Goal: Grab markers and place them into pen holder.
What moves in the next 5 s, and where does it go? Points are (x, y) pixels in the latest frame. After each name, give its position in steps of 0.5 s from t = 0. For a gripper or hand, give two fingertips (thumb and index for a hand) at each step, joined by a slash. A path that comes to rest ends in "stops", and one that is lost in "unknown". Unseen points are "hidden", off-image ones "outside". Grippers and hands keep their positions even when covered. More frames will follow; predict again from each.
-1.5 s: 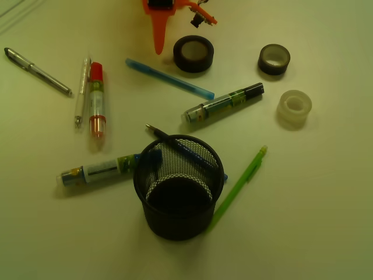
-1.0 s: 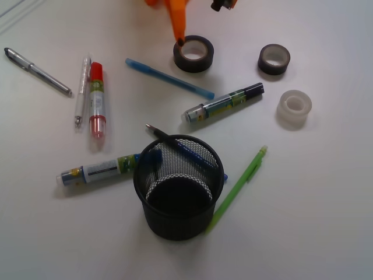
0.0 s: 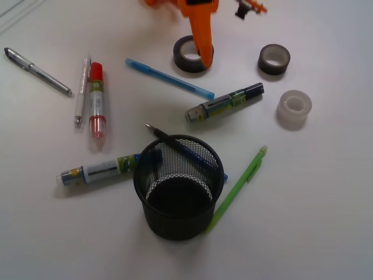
black-capped marker: (223, 104) (223, 104) (223, 104) (221, 86) (225, 76) (241, 64) (243, 56) (229, 88) (201, 117) (199, 155) (190, 186)
orange robot gripper: (207, 67)/(203, 58) (216, 94)/(212, 75) (224, 120)/(220, 93) (221, 110)/(221, 97) (225, 103)/(225, 98) (245, 102)/(244, 98) (250, 110)/(251, 107) (227, 149)/(239, 150) (186, 170)/(214, 172) (160, 167)/(222, 170) (135, 142)/(221, 154)

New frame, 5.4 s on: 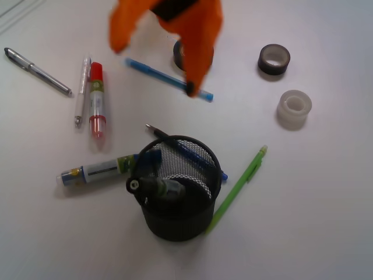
black-capped marker: (156, 188) (187, 197) (184, 197) (181, 197) (180, 197) stops
red-capped marker: (97, 100) (97, 100) (97, 100) (97, 100) hidden hidden hidden hidden (105, 78) (166, 54) (193, 86)
blue-capped marker: (110, 168) (110, 168) (110, 168) (110, 168) (110, 168) (110, 168) (110, 168) (110, 168) (110, 168) (148, 115) hidden
orange robot gripper: (117, 51)/(191, 96) (52, 97)/(115, 97) (61, 98)/(118, 99) (69, 98)/(121, 102) (82, 99)/(126, 102) (84, 111)/(126, 113) (94, 117)/(124, 117) (105, 121)/(129, 121) (91, 93)/(119, 93) (150, 42)/(188, 40) (177, 80)/(217, 75)
hand on the left: outside outside outside outside outside outside outside outside (12, 101)/(12, 135) (98, 91)/(99, 112) (153, 67)/(162, 85)

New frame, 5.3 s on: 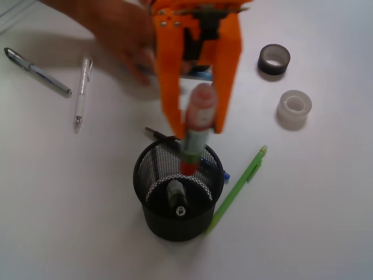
black-capped marker: (177, 198) (178, 199) (187, 198) (197, 197) (190, 199) (185, 201) stops
red-capped marker: (197, 128) (194, 139) (179, 170) (174, 194) (169, 193) (166, 192) stops
light blue pen: (166, 72) (144, 80) (141, 92) stops
large black tape roll: (194, 54) (155, 54) (137, 56) stops
small black tape roll: (274, 60) (274, 60) hidden hidden hidden (215, 33) hidden hidden hidden (215, 33) hidden
clear tape roll: (294, 106) (285, 87) (270, 58) stops
orange robot gripper: (181, 138)/(218, 132) (174, 138)/(217, 133) (147, 137)/(207, 134) (138, 135)/(205, 135) outside outside outside outside (180, 82)/(224, 86) (186, 89)/(227, 99) (188, 99)/(228, 111)
hand on the left: (175, 47)/(189, 68) (151, 36)/(166, 59) (135, 38)/(153, 61) outside outside outside outside outside outside outside outside
hand on the right: outside (248, 47)/(266, 69) (216, 29)/(240, 40) outside outside outside outside outside outside outside outside

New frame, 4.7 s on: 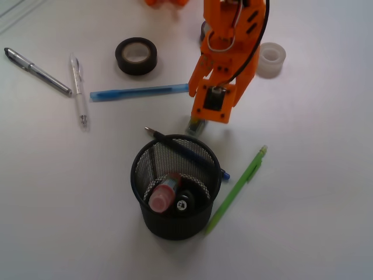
black-capped marker: (185, 201) (185, 201) (185, 201) (185, 201) (185, 201) (185, 201) (185, 201) (185, 201) (200, 190) (184, 198) (180, 201)
red-capped marker: (166, 192) (166, 192) (166, 192) (166, 192) (166, 192) (166, 192) (166, 192) (166, 192) (156, 189) (182, 172) (190, 171)
blue-capped marker: (207, 101) (207, 101) (214, 101) (221, 101) (222, 94) (214, 77) (195, 114) (178, 131) (178, 179) (159, 189) (154, 188)
orange robot gripper: (192, 96)/(233, 107) (185, 101)/(224, 113) (196, 106)/(230, 113) (208, 112)/(236, 113) (209, 108)/(237, 105) (196, 90)/(232, 85) (179, 127)/(215, 119) (159, 141)/(196, 135) (159, 130)/(198, 124) (146, 84)/(189, 82) (117, 48)/(153, 50)

